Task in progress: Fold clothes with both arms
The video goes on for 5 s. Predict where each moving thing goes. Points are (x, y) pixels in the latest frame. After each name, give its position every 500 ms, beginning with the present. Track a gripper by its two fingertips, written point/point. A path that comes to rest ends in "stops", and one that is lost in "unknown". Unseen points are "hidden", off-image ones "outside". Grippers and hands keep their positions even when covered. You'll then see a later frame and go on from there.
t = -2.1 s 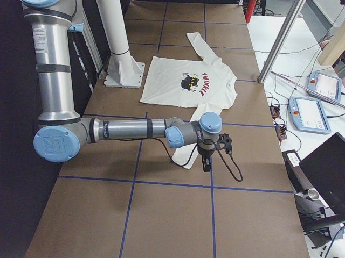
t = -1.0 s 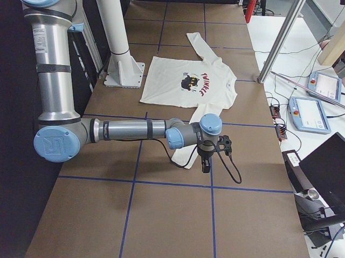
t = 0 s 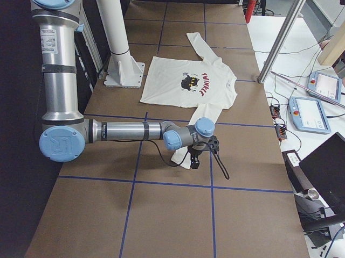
white long-sleeved shirt: (192, 90) (192, 90) (192, 90) (192, 90) (192, 90) (192, 89) (192, 88) (192, 85) (192, 83) stops
robot's right gripper: (189, 151)/(192, 166) (190, 156)/(191, 169) (193, 160)/(194, 171) (190, 162)/(190, 171) (189, 164)/(189, 167) (190, 158)/(190, 158) (196, 136)/(196, 136) (202, 109)/(202, 109) (204, 82)/(204, 82) (202, 63)/(202, 64) (201, 54)/(201, 54)

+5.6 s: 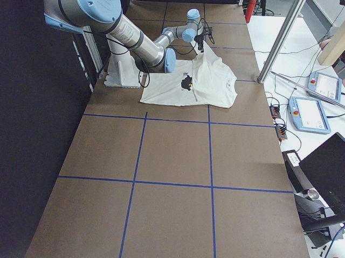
robot's left gripper: outside (200, 8)/(197, 12) (197, 22)/(196, 26) (197, 28)/(196, 31) (197, 30)/(196, 33) (197, 33)/(196, 35) (199, 33)/(199, 33) (204, 36)/(204, 37) (209, 58)/(209, 58) (202, 84)/(202, 84) (194, 93)/(194, 93)
robot's right gripper: (203, 51)/(203, 52) (204, 44)/(204, 51) (206, 55)/(205, 64) (204, 67)/(204, 78) (204, 70)/(204, 81) (203, 71)/(203, 81) (203, 72)/(203, 83) (202, 82)/(204, 93) (198, 97)/(200, 109) (197, 102)/(199, 115) (198, 103)/(200, 115)

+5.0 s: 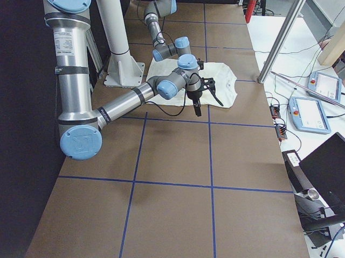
robot's left gripper: (194, 93)/(194, 93) (198, 89)/(198, 90) (205, 62)/(205, 65) (202, 50)/(202, 52) (201, 49)/(201, 50) (202, 48)/(202, 50) (202, 48)/(202, 50) (202, 48)/(202, 50) (192, 45)/(194, 46) (172, 48)/(174, 50) (164, 53)/(166, 56)
robot's right gripper: (198, 103)/(200, 115) (197, 103)/(199, 115) (185, 88)/(183, 101) (166, 85)/(161, 95) (153, 91)/(147, 98) (147, 95)/(142, 101) (145, 98)/(140, 103) (141, 101)/(141, 102) (140, 98)/(140, 98) stops

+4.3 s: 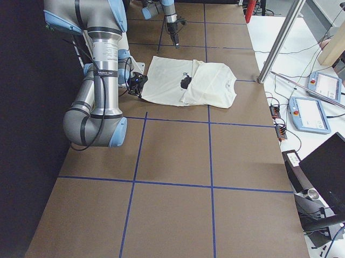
white long-sleeved shirt: (189, 83) (189, 83) (189, 83) (189, 83) (189, 83) (189, 83) (188, 82) (186, 82) (186, 81) (194, 82) (201, 83)
robot's left gripper: (178, 45)/(180, 47) (165, 51)/(168, 55) (161, 54)/(163, 57) (156, 55)/(158, 59) (153, 55)/(155, 59) (153, 57)/(154, 59) (153, 57)/(153, 57) (147, 52)/(147, 52) (147, 52)/(147, 52) (171, 48)/(171, 48) (194, 50)/(195, 50)
robot's right gripper: (140, 97)/(140, 97) (141, 97)/(141, 97) (141, 97)/(141, 97) (141, 97)/(141, 97) (141, 97)/(141, 97) (141, 97)/(141, 98) (141, 97)/(141, 98) (140, 100)/(140, 100) (144, 98)/(143, 98) (166, 90)/(166, 90) (198, 95)/(198, 95)

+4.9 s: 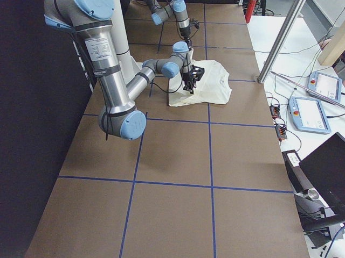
white long-sleeved shirt: (201, 83) (203, 82) (206, 82) (206, 82) (206, 82) (206, 82) (206, 82) (206, 82) (206, 82) (204, 83) (189, 85)
robot's left gripper: (189, 50)/(189, 50) (206, 51)/(206, 51) (213, 54)/(214, 54) (215, 56)/(215, 56) (215, 55)/(216, 56) (214, 52)/(215, 53) (213, 50)/(214, 51) (214, 50)/(215, 51) stops
robot's right gripper: (191, 93)/(191, 93) (211, 98)/(211, 98) (220, 102)/(220, 103) (221, 104)/(221, 104) (223, 98)/(222, 101) (212, 95)/(210, 99) (196, 99)/(192, 105) (190, 100)/(186, 106) (186, 102)/(183, 106) (181, 103)/(181, 103) (155, 92)/(155, 92)

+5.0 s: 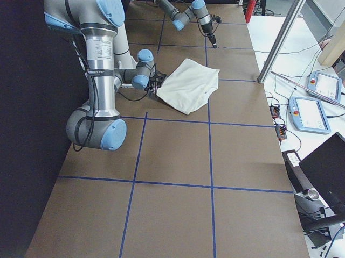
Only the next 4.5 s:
white long-sleeved shirt: (189, 85) (183, 87) (178, 88) (172, 89) (171, 89) (171, 89) (171, 89) (179, 86) (187, 82) (195, 78)
robot's left gripper: (215, 47)/(216, 48) (211, 49)/(212, 50) (197, 54)/(199, 55) (190, 53)/(192, 55) (182, 58)/(184, 60) (180, 61)/(182, 63) (180, 62)/(181, 63) (187, 58)/(187, 58) (209, 56)/(209, 56) (226, 58)/(227, 59)
robot's right gripper: (155, 91)/(154, 92) (135, 84)/(134, 86) (152, 77)/(145, 87) (164, 78)/(157, 88) (173, 80)/(166, 91) (174, 80)/(167, 91) (175, 80)/(167, 91) (174, 80)/(167, 91) (175, 80)/(168, 91) (176, 77)/(169, 87)

